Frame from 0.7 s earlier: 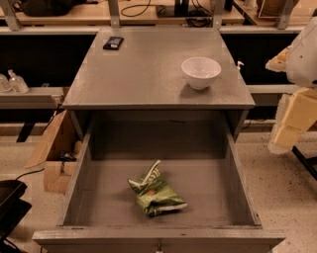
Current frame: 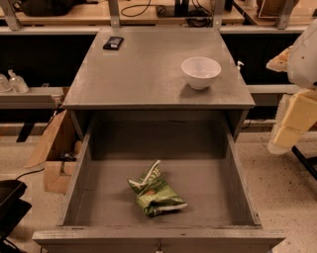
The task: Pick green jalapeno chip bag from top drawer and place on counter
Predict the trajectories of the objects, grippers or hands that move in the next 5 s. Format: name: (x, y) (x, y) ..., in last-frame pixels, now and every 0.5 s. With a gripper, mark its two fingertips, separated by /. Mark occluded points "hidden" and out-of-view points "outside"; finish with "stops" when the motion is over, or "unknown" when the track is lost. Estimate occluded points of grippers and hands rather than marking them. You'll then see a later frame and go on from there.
green jalapeno chip bag: (156, 191) (156, 191) (156, 191) (156, 191) (156, 191) (156, 191) (153, 193) (149, 194) (146, 192) (146, 185) (146, 170)
robot gripper: (276, 149)/(268, 66) (248, 169)/(251, 90) (228, 172)/(237, 100) (216, 168)/(230, 101) (194, 184)/(208, 119) (161, 205)/(178, 145) (142, 213)/(161, 162) (134, 214)/(152, 173) (133, 207)/(148, 177) (140, 193)/(146, 181) (140, 177)/(146, 167)

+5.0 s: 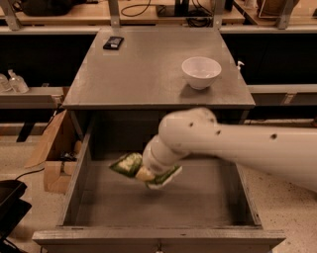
green jalapeno chip bag: (146, 170) (145, 130) (144, 89) (133, 56) (127, 26) (125, 27) (126, 31) (130, 38) (131, 42) (129, 46) (127, 55)
robot gripper: (140, 177)/(146, 167) (140, 138)/(146, 127) (141, 99)/(147, 86) (130, 66)/(136, 53) (123, 37)/(129, 24) (121, 38)/(127, 25) (121, 40)/(127, 28) (124, 44)/(130, 34) (125, 47)/(131, 38) (123, 51)/(130, 39) (117, 59)/(129, 39)

